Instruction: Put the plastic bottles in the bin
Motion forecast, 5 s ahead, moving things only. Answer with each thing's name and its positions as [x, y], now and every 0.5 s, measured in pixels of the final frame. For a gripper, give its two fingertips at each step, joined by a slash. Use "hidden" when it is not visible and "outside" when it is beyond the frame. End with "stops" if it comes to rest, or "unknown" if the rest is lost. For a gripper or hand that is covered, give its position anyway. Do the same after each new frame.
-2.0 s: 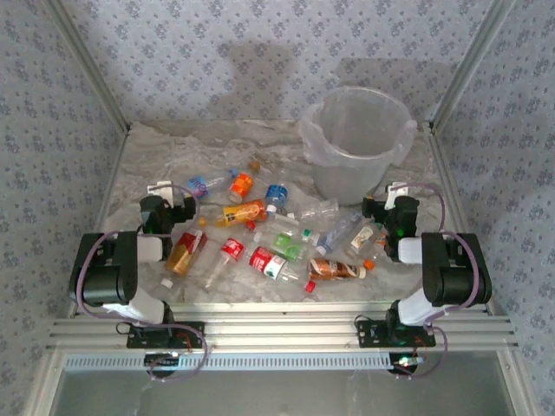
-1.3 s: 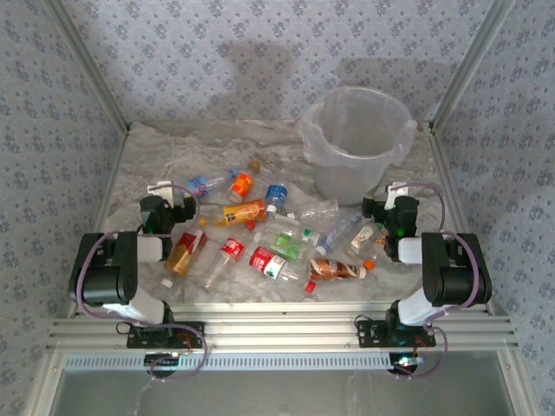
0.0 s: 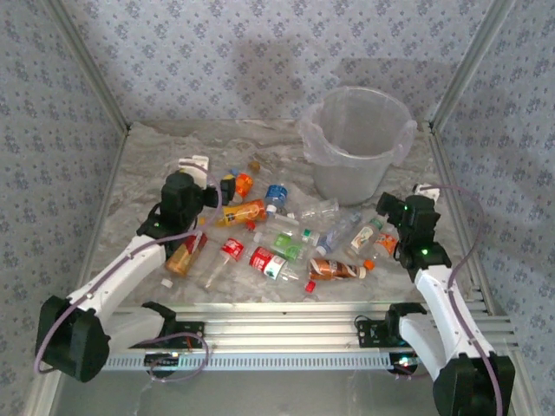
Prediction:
clear bottle with orange cap and label: [383, 245] [383, 245] [383, 245] [383, 245] [383, 245] [384, 245] [384, 245] [390, 223] [394, 179] [374, 133] [366, 132]
robot's left gripper: [196, 172]/[228, 176] [275, 183]/[297, 205] [295, 203]/[312, 229] [303, 215]/[318, 243] [302, 215]/[318, 243] [301, 214]/[317, 242] [301, 214]/[317, 242] [298, 208]/[314, 238] [280, 195]/[301, 225] [259, 178]/[285, 205] [253, 173]/[280, 196]
robot's right gripper: [390, 196]/[421, 209] [389, 225]/[413, 242] [382, 236]/[402, 251] [382, 234]/[400, 250] [382, 233]/[399, 248] [381, 230]/[398, 245] [381, 233]/[396, 245] [392, 206]/[407, 217] [399, 160]/[419, 168] [363, 100]/[385, 100] [344, 96]/[363, 93]

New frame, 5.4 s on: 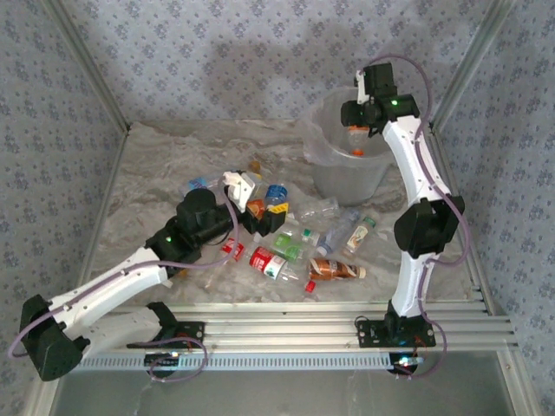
clear bottle with orange cap and label: [359, 131] [353, 144] hidden hidden hidden hidden hidden hidden hidden hidden hidden
robot's left gripper: [261, 179]/[286, 204] [268, 181]/[291, 207] [271, 186]/[293, 213] [275, 190]/[297, 217] [277, 184]/[300, 211] [282, 188]/[305, 218] [283, 203]/[305, 230] [285, 206]/[305, 234] stops
robot's right gripper: [348, 116]/[365, 115] [342, 136]/[359, 136] [340, 144]/[362, 145] [338, 139]/[368, 142] [353, 123]/[387, 126] [364, 162]/[400, 170] [366, 224]/[392, 237] [358, 226]/[377, 241] [352, 225]/[371, 239] [353, 229]/[371, 243] [357, 232]/[375, 245]

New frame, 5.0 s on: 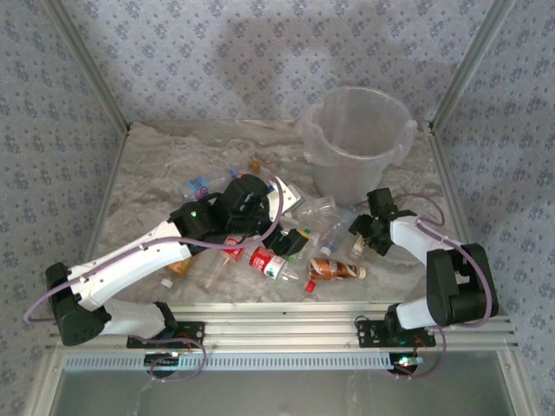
green-capped bottle with cream label: [363, 238] [373, 229] [383, 220] [388, 202] [379, 146] [371, 123] [367, 125] [366, 133] [366, 139] hidden hidden
robot's left gripper: [285, 209]/[306, 236] [282, 208]/[303, 236] [278, 207]/[298, 236] [265, 196]/[287, 224] [262, 194]/[284, 223] [264, 197]/[283, 228] [267, 200]/[286, 231] [272, 203]/[289, 235] [273, 205]/[290, 236] stops
robot's right gripper: [356, 232]/[375, 245] [363, 231]/[378, 242] [376, 224]/[391, 235] [383, 192]/[402, 200] [380, 134]/[402, 138] [358, 112]/[378, 113] [355, 123]/[373, 124] [354, 139]/[372, 141] [353, 141]/[377, 145] [356, 135]/[381, 139] [359, 132]/[386, 137]

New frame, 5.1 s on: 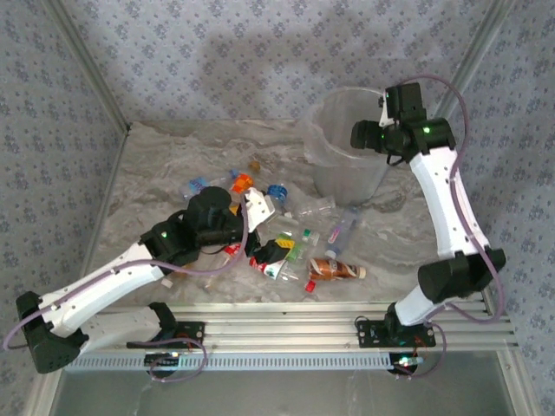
brown coffee bottle: [335, 270] [335, 270] [335, 270] [335, 270] [332, 268] [336, 269] [344, 266] [351, 255] [358, 220] [360, 167] [360, 142]
robot's left gripper: [278, 209]/[293, 242] [283, 221]/[294, 256] [284, 224]/[295, 259] [285, 225]/[295, 260] [285, 225]/[295, 260] [285, 226]/[295, 261] [285, 227]/[295, 262] [286, 222]/[298, 256] [273, 203]/[290, 233] [253, 191]/[275, 221] [249, 188]/[272, 216]
robot's right gripper: [359, 137]/[387, 142] [363, 178]/[393, 185] [348, 239]/[377, 255] [324, 257]/[348, 278] [319, 255]/[339, 278] [337, 252]/[349, 268] [349, 253]/[361, 265] [352, 237]/[366, 246] [357, 197]/[374, 202] [356, 141]/[376, 143] [352, 104]/[371, 104]

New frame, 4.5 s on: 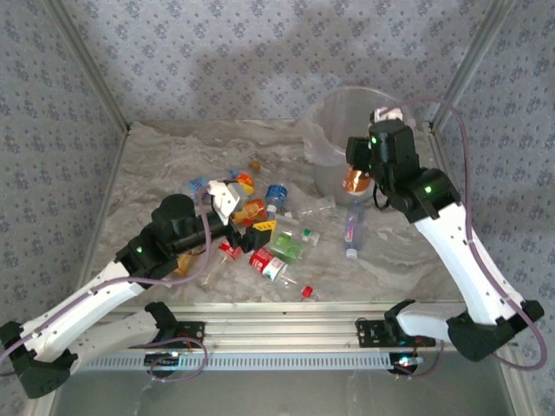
brown coffee bottle: [360, 167] [360, 142] [360, 123] [353, 133] [347, 143] hidden hidden hidden hidden hidden hidden
robot's left gripper: [254, 192]/[275, 221] [249, 188]/[272, 216] [254, 192]/[276, 220] [260, 195]/[281, 224] [271, 202]/[288, 233] [272, 205]/[289, 236] [277, 209]/[292, 241] [280, 213]/[294, 246] [283, 218]/[296, 251] stops
robot's right gripper: [356, 142]/[376, 144] [352, 104]/[371, 104] [355, 102]/[372, 103] [344, 126]/[359, 129] [338, 141]/[355, 147] [338, 140]/[359, 146] [355, 131]/[379, 136] [353, 183]/[379, 186] [347, 224]/[371, 229] [346, 221]/[368, 227] [345, 222]/[363, 227]

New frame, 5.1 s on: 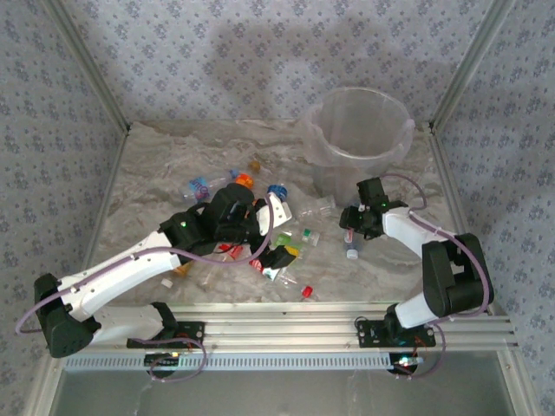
bluish water bottle with white cap: [354, 228] [360, 226] [363, 208] [361, 180] [361, 134] [361, 118] [362, 127] [366, 135] [371, 143] [376, 152] hidden
robot's left gripper: [284, 219]/[297, 251] [283, 218]/[297, 249] [268, 201]/[287, 230] [263, 200]/[280, 232] [264, 200]/[280, 233] [263, 199]/[282, 230] [266, 202]/[284, 232] [273, 206]/[290, 236] [274, 208]/[290, 240] stops
robot's right gripper: [346, 222]/[363, 227] [353, 223]/[369, 227] [360, 217]/[376, 222] [354, 179]/[371, 182] [354, 119]/[372, 122] [353, 112]/[370, 116] [354, 122]/[370, 127] [356, 143]/[372, 148] [358, 143]/[379, 150] [365, 126]/[389, 132] [349, 151]/[374, 153]

